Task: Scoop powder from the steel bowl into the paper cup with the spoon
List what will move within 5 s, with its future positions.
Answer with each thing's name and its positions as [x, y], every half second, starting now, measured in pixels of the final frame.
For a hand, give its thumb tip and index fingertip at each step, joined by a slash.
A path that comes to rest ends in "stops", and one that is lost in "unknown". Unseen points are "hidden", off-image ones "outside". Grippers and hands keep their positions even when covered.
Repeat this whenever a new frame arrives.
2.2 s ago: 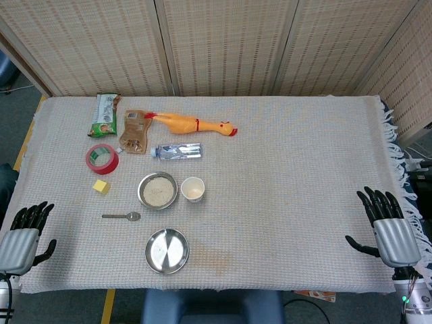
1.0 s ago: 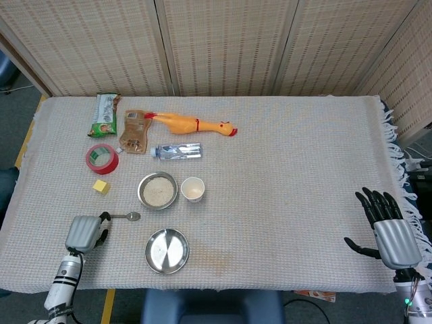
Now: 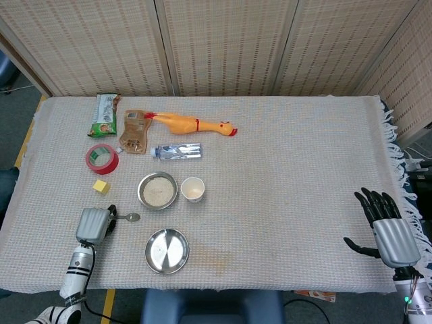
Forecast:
metal spoon: [122, 217] [121, 217] [121, 219] [122, 214] [125, 206] [138, 191] [139, 187] [140, 187] [143, 190] [143, 190] [140, 183]
left robot hand: [114, 219]/[115, 214] [113, 219]/[113, 214] [113, 220]/[113, 215] [113, 216]/[113, 210] [116, 208]/[117, 201] [131, 191]/[133, 185] [136, 188]/[138, 181] [139, 189]/[141, 182] [140, 191]/[142, 184] [136, 190]/[138, 184] [130, 186]/[130, 179]
right robot hand: [344, 238]/[354, 192] [343, 238]/[354, 193] [343, 240]/[353, 194] [342, 240]/[352, 194] [341, 241]/[352, 195] [341, 244]/[351, 198] [339, 249]/[347, 202] stops

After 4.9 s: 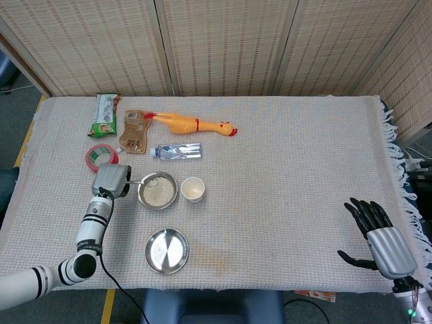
metal spoon: [139, 182] [151, 186] [168, 185] [174, 183] [178, 182] [184, 184] [183, 179] [181, 177] [173, 197] [161, 243] [162, 249]
left robot hand: [128, 185]/[129, 178] [141, 189]/[142, 182] [158, 187]/[159, 181] [166, 184]/[169, 176] [175, 182]/[178, 172] [182, 185]/[185, 177] [181, 180]/[184, 173] [176, 179]/[179, 171] [166, 197]/[168, 188] [151, 241]/[156, 230] [155, 245]/[160, 234]
right robot hand: [337, 251]/[344, 203] [337, 251]/[344, 203] [338, 251]/[344, 203] [338, 251]/[344, 203] [339, 253]/[345, 204] [338, 255]/[344, 206] [338, 256]/[343, 208] [337, 256]/[342, 208] [335, 257]/[339, 208] [331, 261]/[334, 211] [333, 260]/[336, 211]

